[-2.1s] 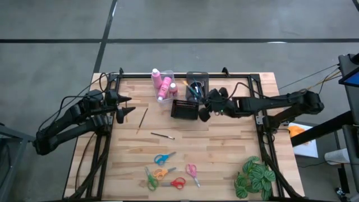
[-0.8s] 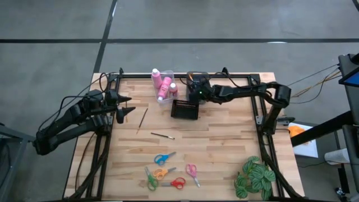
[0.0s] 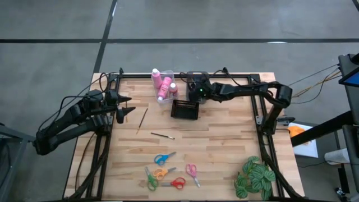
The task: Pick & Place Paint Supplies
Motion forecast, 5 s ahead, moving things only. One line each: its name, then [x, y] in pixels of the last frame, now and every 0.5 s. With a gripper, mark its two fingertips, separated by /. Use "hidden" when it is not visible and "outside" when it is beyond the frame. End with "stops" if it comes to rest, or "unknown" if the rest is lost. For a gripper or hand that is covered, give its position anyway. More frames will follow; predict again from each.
robot's right gripper: [196, 91]/[199, 90] [193, 86]/[196, 84] [188, 106]/[189, 103] [182, 122]/[182, 119] [167, 136]/[167, 133] [163, 138]/[164, 135] [167, 138]/[168, 135] [170, 138]/[171, 135] [171, 139]/[171, 139] [170, 139]/[170, 139] [166, 136]/[167, 136]

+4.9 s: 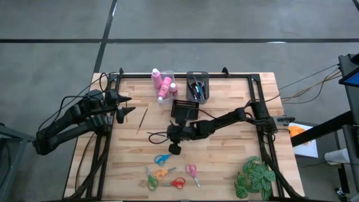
black paintbrush: [160, 135] [166, 114] [197, 98] [204, 79] [201, 82] [198, 85] [197, 88] stops
robot's right gripper: [167, 137]/[167, 137] [174, 118]/[174, 118] [200, 99]/[200, 99] [207, 85]/[208, 85] [199, 87]/[199, 87] [195, 90]/[196, 90] [194, 93]/[197, 92] [190, 87]/[192, 84] [202, 96]/[203, 93] [219, 108]/[219, 104] [223, 109]/[223, 105]

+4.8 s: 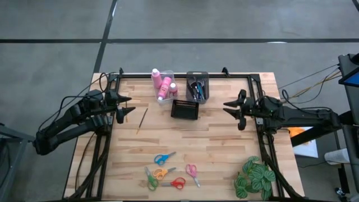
robot's left gripper: [132, 99]/[135, 108] [132, 99]/[135, 108] [132, 99]/[135, 108] [131, 99]/[135, 100] [136, 100]/[139, 102] [135, 106]/[144, 108] [137, 108]/[147, 112] [140, 116]/[149, 120] [139, 119]/[148, 122] [140, 120]/[143, 121] [141, 121]/[142, 121]

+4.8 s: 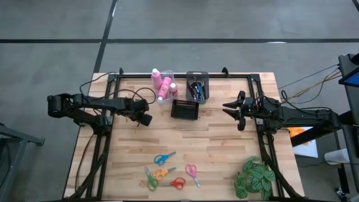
dark paintbrush with orange tip: [141, 120] [142, 120] [142, 120] [153, 114] [166, 108] [188, 112] [202, 128] [200, 130] stops
robot's left gripper: [141, 120]/[142, 121] [142, 121]/[142, 121] [142, 120]/[142, 120] [152, 109]/[152, 109] [170, 109]/[170, 109] [195, 116]/[195, 116] [202, 128]/[202, 128] [200, 130]/[200, 130] [199, 129]/[200, 130] [201, 127]/[203, 129] [202, 115]/[204, 118]

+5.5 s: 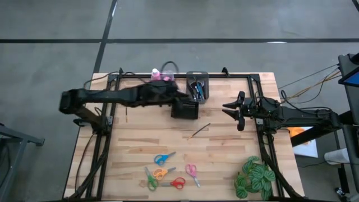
robot's left gripper: [189, 95]/[190, 98] [157, 95]/[158, 98] [136, 95]/[137, 99] [134, 97]/[135, 100] [136, 100]/[137, 103] [138, 102]/[139, 106] [138, 107]/[139, 111] [137, 111]/[137, 114] stops
robot's right gripper: [222, 110]/[222, 106] [222, 110]/[222, 106] [222, 110]/[222, 106] [222, 110]/[222, 106] [222, 110]/[222, 106] [222, 110]/[222, 106] [222, 110]/[222, 106] [222, 110]/[222, 106] [223, 109]/[223, 105] [221, 113]/[221, 109] [209, 119]/[209, 115]

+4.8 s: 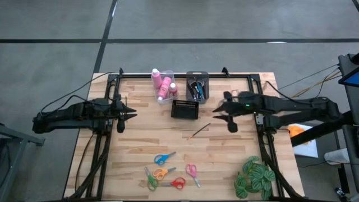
dark paintbrush with orange tip: [199, 131] [199, 131] [199, 131] [199, 131] [199, 131] [198, 128] [197, 124] [196, 121] [200, 91] stops
robot's right gripper: [213, 118]/[213, 113] [206, 127]/[204, 123] [205, 128]/[203, 125] [205, 128]/[203, 125] [205, 129]/[204, 125] [205, 128]/[205, 128] [206, 127]/[205, 126] [204, 121]/[203, 121] [202, 99]/[202, 99] [201, 89]/[201, 89] [199, 91]/[200, 91]

